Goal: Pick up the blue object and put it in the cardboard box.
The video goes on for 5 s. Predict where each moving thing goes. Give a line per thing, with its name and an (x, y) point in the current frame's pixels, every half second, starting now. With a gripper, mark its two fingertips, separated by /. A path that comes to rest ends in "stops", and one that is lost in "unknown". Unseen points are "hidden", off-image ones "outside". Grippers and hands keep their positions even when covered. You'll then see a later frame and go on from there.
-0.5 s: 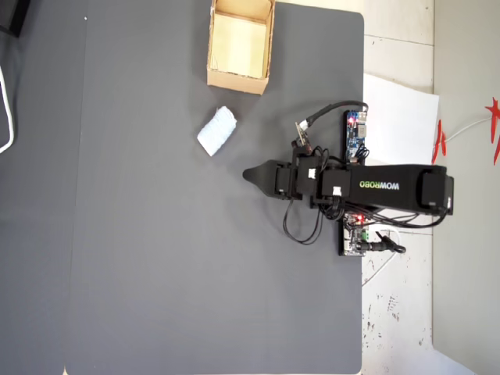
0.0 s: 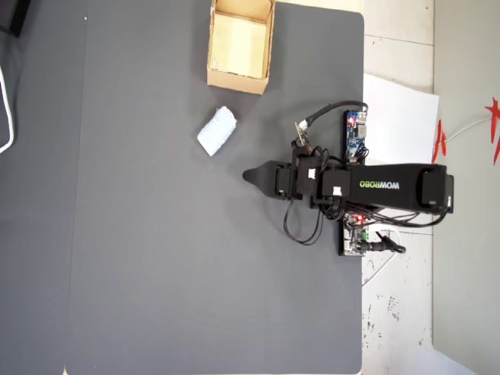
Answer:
light blue yarn spool: (216, 131) (216, 131) (216, 131) (216, 131) (216, 131) (216, 131) (216, 130) (214, 127) (211, 123) (208, 120) (225, 78)
black robot gripper: (243, 175)/(248, 177) (243, 175)/(248, 177) (243, 175)/(248, 177) (239, 171)/(248, 178) (235, 166)/(248, 180) (221, 147)/(236, 166) (211, 129)/(226, 149) (206, 119)/(220, 140) (201, 116)/(216, 137) (197, 113)/(213, 134) (215, 66)/(227, 94)

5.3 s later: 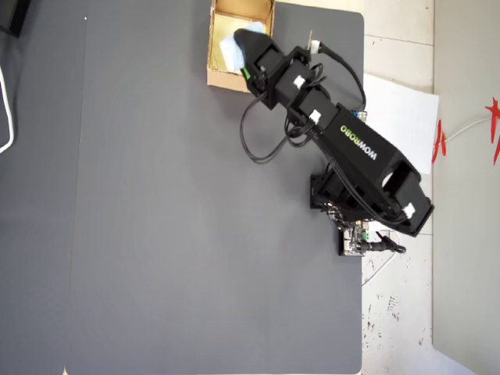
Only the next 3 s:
light blue yarn spool: (242, 47) (238, 37) (251, 53) stops
black robot gripper: (234, 33)/(241, 66) (237, 21)/(241, 57) (228, 65)/(235, 92) (232, 140)/(238, 150) (237, 174)/(242, 176) (242, 179)/(247, 180) (242, 179)/(247, 180)

